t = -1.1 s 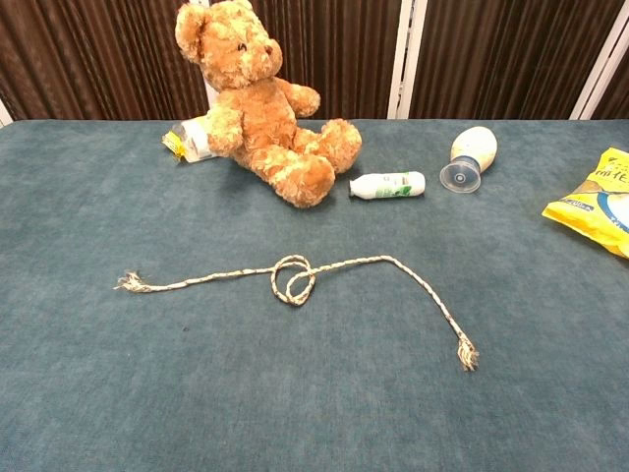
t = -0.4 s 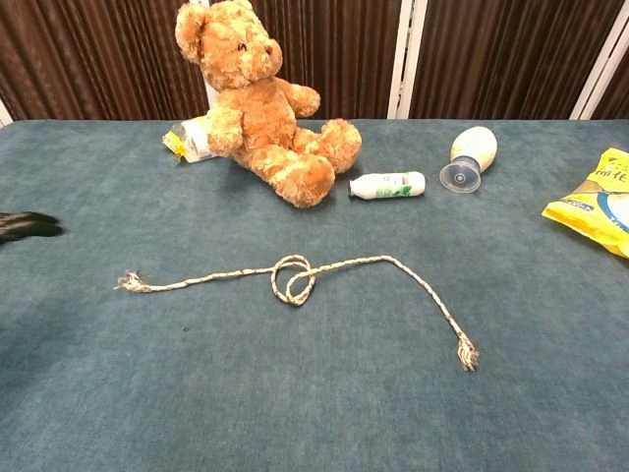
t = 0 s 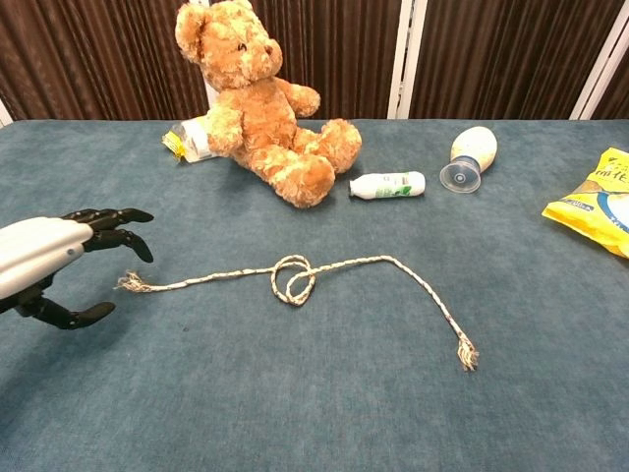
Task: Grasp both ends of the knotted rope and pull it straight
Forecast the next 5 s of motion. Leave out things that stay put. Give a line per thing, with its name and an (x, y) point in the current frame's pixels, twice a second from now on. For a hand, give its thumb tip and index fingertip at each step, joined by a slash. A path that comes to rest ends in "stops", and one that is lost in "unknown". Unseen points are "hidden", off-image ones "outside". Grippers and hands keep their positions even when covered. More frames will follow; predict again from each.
beige twisted rope: (306, 278) (306, 278) (306, 278) (304, 278) (300, 278) (296, 279) (293, 279) stops
left robot hand: (114, 306)/(151, 261) (129, 298)/(146, 278) (138, 293)/(145, 284) (134, 288)/(138, 280) (122, 283)/(124, 275) (103, 274)/(105, 266) (96, 267)/(97, 259) (93, 263)/(94, 256) (91, 262)/(91, 255) (88, 260)/(88, 254) (85, 258)/(85, 251)
right robot hand: outside outside outside outside outside (574, 368)/(520, 312) (493, 357)/(457, 327) (487, 356)/(458, 331) (478, 357)/(457, 339) (468, 356)/(458, 347) (479, 351)/(469, 340)

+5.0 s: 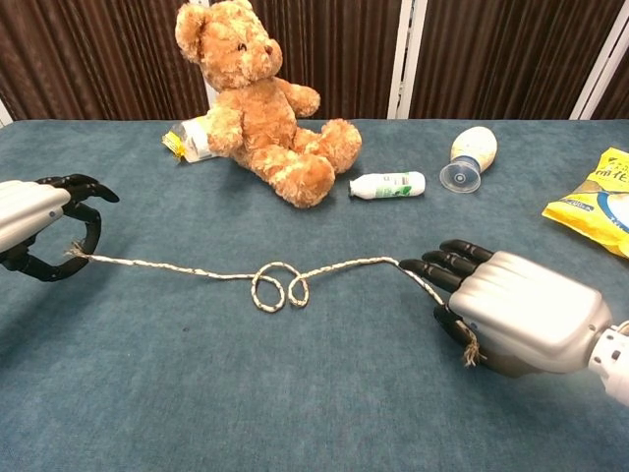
beige twisted rope: (289, 277) (282, 270) (301, 273) (318, 251) (324, 238) (323, 268) (310, 268) stops
yellow snack bag: (604, 205) (604, 205) (604, 205) (604, 205) (604, 205) (604, 205) (605, 206) (606, 206) (614, 206) (624, 207) (622, 208)
left robot hand: (86, 259)/(86, 252) (60, 243)/(61, 236) (27, 229)/(28, 221) (13, 223)/(14, 216) (5, 236)/(8, 228) (12, 250)/(15, 242) (12, 256)/(25, 241) (3, 254)/(18, 197) (0, 254)/(5, 195) (0, 253)/(0, 193) outside
right robot hand: (476, 355)/(466, 343) (522, 297)/(514, 288) (590, 248)/(584, 240) (627, 230)/(627, 221) (627, 248)/(627, 239) (627, 273)/(627, 264) (627, 265)/(607, 245) (627, 262)/(613, 224) outside outside outside

